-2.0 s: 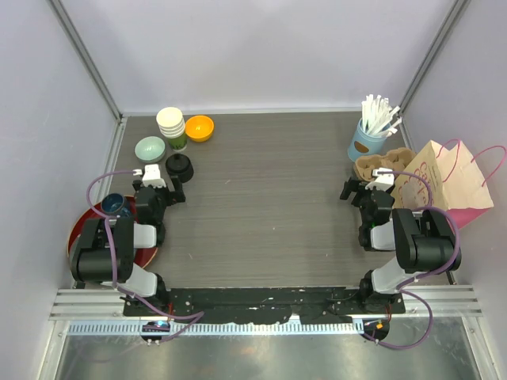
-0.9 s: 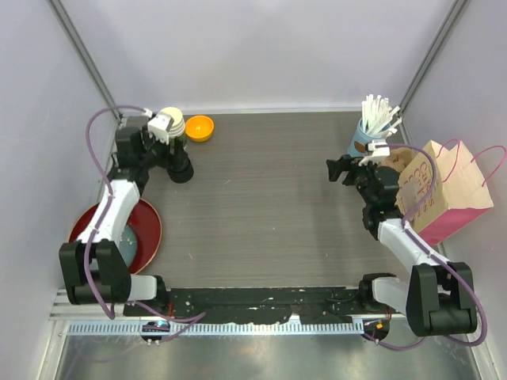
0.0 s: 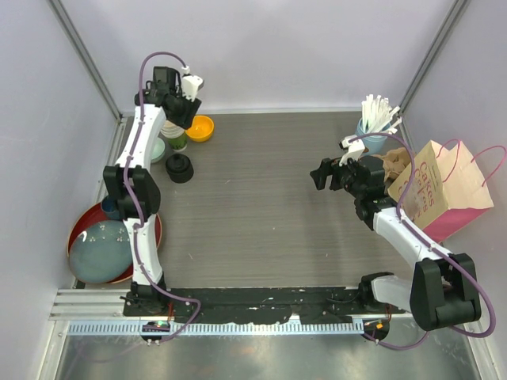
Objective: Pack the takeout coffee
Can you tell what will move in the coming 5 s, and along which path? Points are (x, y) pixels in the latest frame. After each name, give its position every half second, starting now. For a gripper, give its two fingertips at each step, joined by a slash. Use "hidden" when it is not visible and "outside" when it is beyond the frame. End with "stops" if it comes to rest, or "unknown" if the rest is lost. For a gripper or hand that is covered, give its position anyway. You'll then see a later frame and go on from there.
green paper cup: (171, 125) (171, 125) (171, 125) (171, 125) (169, 122) (164, 112) (215, 137) (258, 168) (269, 165) (274, 162) (275, 162)
robot's left gripper: (180, 119)/(191, 125) (179, 118)/(187, 123) (181, 122)/(184, 124) (181, 122)/(184, 124) (179, 121)/(179, 121) (170, 107)/(170, 108) (205, 101)/(205, 102) (271, 171)/(271, 171) (281, 169)/(281, 169) (280, 162)/(287, 177) (240, 104)/(258, 125)
robot's right gripper: (312, 173)/(331, 167) (312, 174)/(332, 168) (312, 175)/(332, 169) (311, 176)/(331, 171) (309, 176)/(329, 170) (306, 178)/(325, 171) (312, 160)/(334, 158) (335, 154)/(358, 159) (340, 156)/(364, 160) (339, 156)/(364, 159) (335, 158)/(360, 160)

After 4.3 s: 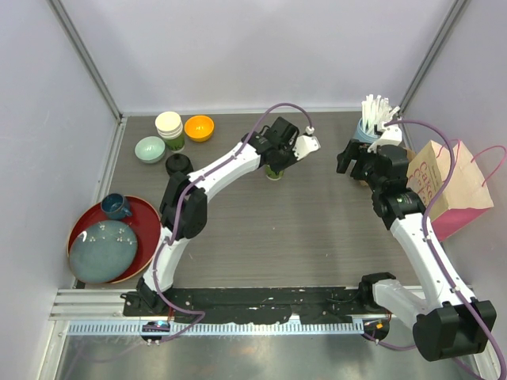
robot's left gripper: (283, 166)/(284, 168) (274, 134)/(287, 157) (167, 97)/(188, 109) (177, 116)/(188, 123) (175, 120)/(181, 124) (178, 124)/(178, 124) (176, 120)/(176, 120) (175, 122)/(175, 122) (177, 124)/(177, 124) (179, 127)/(179, 127) (180, 130)/(180, 130)
robot's right gripper: (340, 156)/(365, 159) (338, 157)/(362, 159) (329, 165)/(352, 166) (327, 168)/(349, 169) (327, 168)/(349, 169) (328, 168)/(350, 169) (328, 168)/(350, 169) (316, 156)/(336, 158) (225, 115)/(235, 119) (189, 118)/(198, 123) (187, 128)/(194, 133)

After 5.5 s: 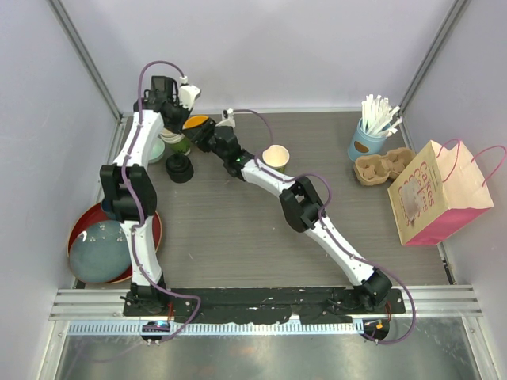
green paper cup: (173, 131) (173, 130) (167, 111) (183, 110) (223, 138) (231, 159) (231, 165) stops
robot's left gripper: (181, 129)/(181, 130) (180, 129)/(180, 129) (171, 111)/(171, 111) (187, 98)/(187, 98) (235, 139)/(235, 139) (239, 159)/(239, 159) (240, 167)/(240, 167) (243, 165)/(243, 165) (241, 163)/(244, 167) (220, 141)/(233, 154) (170, 148)/(181, 155)
robot's right gripper: (181, 133)/(187, 138) (182, 134)/(188, 138) (185, 140)/(192, 144) (209, 105)/(216, 108) (301, 117)/(312, 120) (313, 129)/(325, 132) (317, 130)/(329, 133) (317, 131)/(329, 133) (317, 131)/(330, 133) (315, 135)/(328, 137) (309, 138)/(322, 139)

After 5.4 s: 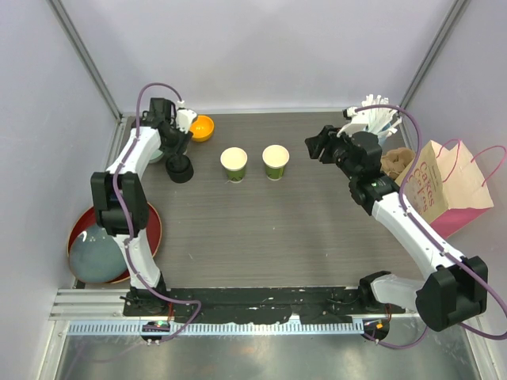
black cup lid: (178, 165) (178, 165) (181, 166) (188, 159) (191, 156) (192, 156) (193, 155) (193, 155) (191, 155) (187, 152) (208, 147)
stack of black lids: (180, 169) (180, 169) (183, 171) (190, 164) (193, 161) stops
robot's left gripper: (171, 151)/(180, 157) (172, 155)/(179, 159) (176, 156)/(177, 157) (178, 159)/(178, 159) (176, 155)/(179, 157) (176, 158)/(184, 159) (178, 156)/(185, 157) (179, 153)/(186, 154) (183, 154)/(184, 154) (177, 149)/(178, 149) (192, 141)/(193, 142)
robot's right gripper: (307, 140)/(321, 140) (306, 141)/(319, 141) (305, 145)/(318, 145) (305, 145)/(318, 145) (305, 146)/(318, 145) (305, 146)/(318, 145) (305, 146)/(318, 146) (305, 146)/(318, 146) (304, 147)/(318, 147) (305, 147)/(318, 147) (309, 151)/(323, 151)

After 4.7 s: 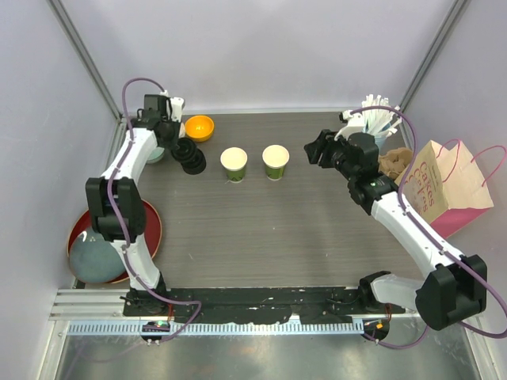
black cup lid: (184, 149) (231, 145) (267, 151) (272, 154) (274, 156) (275, 157) (277, 158) stops
robot's left gripper: (175, 145)/(176, 146) (228, 131)/(229, 132) (262, 143)/(263, 143) (268, 143)/(268, 143) (268, 146)/(269, 147) (271, 148)/(272, 148) (272, 149)/(273, 150) (272, 148)/(276, 152) (268, 136)/(278, 146) (272, 138)/(272, 138) (276, 156)/(276, 156)
robot's right gripper: (306, 147)/(319, 147) (306, 150)/(321, 150) (301, 146)/(315, 146) (300, 148)/(313, 149) (296, 150)/(308, 151) (292, 149)/(304, 151) (285, 152)/(294, 154) (286, 152)/(295, 153) (290, 141)/(298, 142) (290, 139)/(290, 139) (284, 153)/(284, 153)

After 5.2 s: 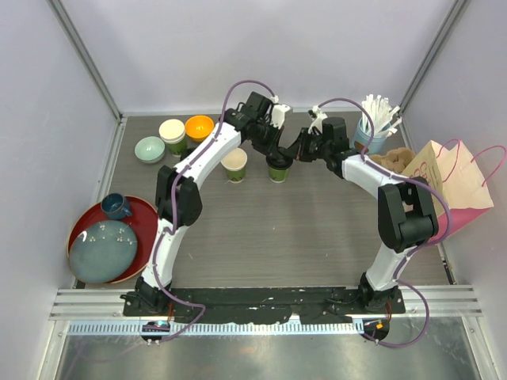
robot's left gripper: (276, 156)/(276, 156) (272, 142)/(272, 142) (262, 158)/(263, 158) (262, 150)/(267, 152) (265, 153)/(268, 154) (266, 154)/(268, 154) (268, 154)/(269, 155) (269, 155)/(269, 155) (269, 157)/(269, 157) (269, 159)/(269, 159) (272, 155)/(272, 155)
robot's right gripper: (285, 154)/(285, 154) (284, 136)/(291, 135) (286, 142)/(294, 141) (295, 150)/(300, 151) (293, 156)/(298, 157) (293, 156)/(297, 157) (292, 160)/(295, 160) (292, 160)/(293, 161) stops

